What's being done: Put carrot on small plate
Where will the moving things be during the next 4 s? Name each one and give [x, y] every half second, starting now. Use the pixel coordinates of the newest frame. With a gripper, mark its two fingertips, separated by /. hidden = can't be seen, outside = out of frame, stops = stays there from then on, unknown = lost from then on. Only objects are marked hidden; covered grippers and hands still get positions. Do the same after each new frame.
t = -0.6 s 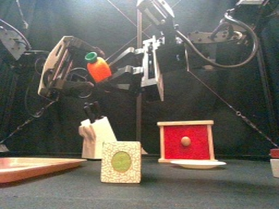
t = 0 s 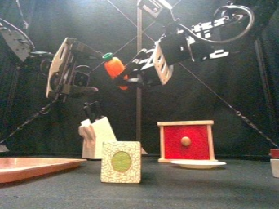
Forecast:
orange toy carrot: [116, 71] [137, 76] [159, 80] [179, 91] [192, 126] [194, 153] [191, 155] stops
left gripper: [104, 57]/[98, 90] [92, 44]/[94, 77] [80, 31]/[90, 65] [68, 19]/[84, 54] [54, 14]/[73, 48] [60, 27]/[75, 60] [60, 28]/[75, 61] stops
right gripper: [114, 82]/[121, 75] [135, 84]/[143, 80] [156, 86]/[165, 85] [176, 95]/[185, 96] [190, 128]/[200, 130] [193, 158]/[204, 158] [185, 150]/[202, 157] [176, 132]/[193, 145] [176, 119]/[196, 128]

